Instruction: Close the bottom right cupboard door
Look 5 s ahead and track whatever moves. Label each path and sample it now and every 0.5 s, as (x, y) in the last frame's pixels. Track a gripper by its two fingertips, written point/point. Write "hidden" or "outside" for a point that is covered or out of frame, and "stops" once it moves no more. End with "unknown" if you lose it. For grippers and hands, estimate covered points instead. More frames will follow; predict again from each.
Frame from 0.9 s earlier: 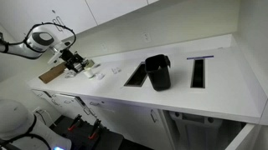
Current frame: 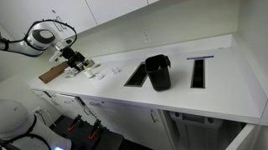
gripper: (87, 66)/(80, 70) (91, 70)/(85, 71) (90, 73)/(86, 73) (92, 79)/(90, 75) (106, 102)/(108, 87) (135, 122)/(140, 102) (142, 122)/(149, 101) outside/(187, 132) outside outside outside

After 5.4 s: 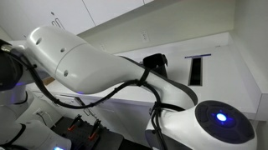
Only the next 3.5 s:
white cupboard door: (245, 140) (244, 140) (229, 139) (220, 137) (211, 135) stops
gripper: outside outside outside (182, 123)/(182, 123) (181, 116)/(181, 116) (178, 119)/(179, 119) (162, 115)/(162, 114) (153, 113)/(153, 112)

